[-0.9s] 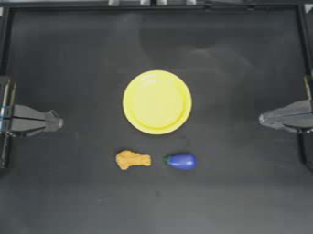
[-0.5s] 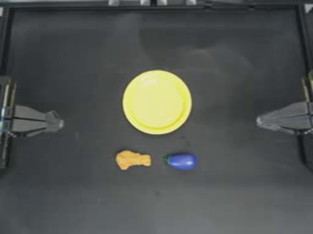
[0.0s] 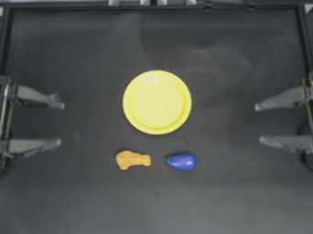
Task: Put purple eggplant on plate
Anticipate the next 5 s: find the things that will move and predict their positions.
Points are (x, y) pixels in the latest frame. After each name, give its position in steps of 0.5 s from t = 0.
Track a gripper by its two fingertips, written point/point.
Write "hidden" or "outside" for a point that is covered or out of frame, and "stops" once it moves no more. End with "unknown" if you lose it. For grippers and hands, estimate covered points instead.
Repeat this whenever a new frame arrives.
purple eggplant: (180, 161) (180, 161) (180, 161) (180, 161) (180, 161) (180, 161) (180, 161) (178, 159) (173, 143) (167, 125) (157, 102)
robot's left gripper: (59, 105)/(52, 149) (61, 106)/(53, 150) (61, 103)/(55, 147) (62, 102)/(56, 145) (62, 102)/(57, 145) (63, 101)/(57, 144) (63, 101)/(57, 144) (63, 101)/(57, 144) (63, 101)/(58, 144) (63, 102)/(58, 144) (66, 103)/(61, 145)
robot's right gripper: (259, 145)/(252, 103) (254, 142)/(248, 98) (228, 145)/(226, 105) (206, 155)/(207, 117) (193, 169)/(193, 133) (184, 178)/(185, 143) (181, 181)/(182, 147) (179, 176)/(180, 148) (178, 174)/(178, 146) (169, 142)/(170, 114) (161, 117)/(161, 90)

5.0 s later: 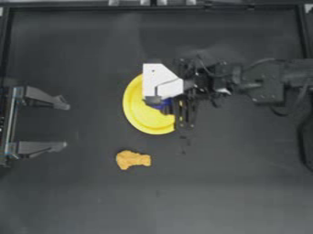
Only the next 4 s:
purple eggplant: (158, 102) (151, 101) (150, 99) (150, 98) stops
robot's right gripper: (162, 118)/(163, 91) (158, 117)/(158, 92) (157, 116)/(157, 92) (155, 116)/(155, 87) (154, 109)/(155, 77) (157, 111)/(159, 76) (169, 126)/(170, 89) (186, 136)/(186, 97) (204, 142)/(202, 102)

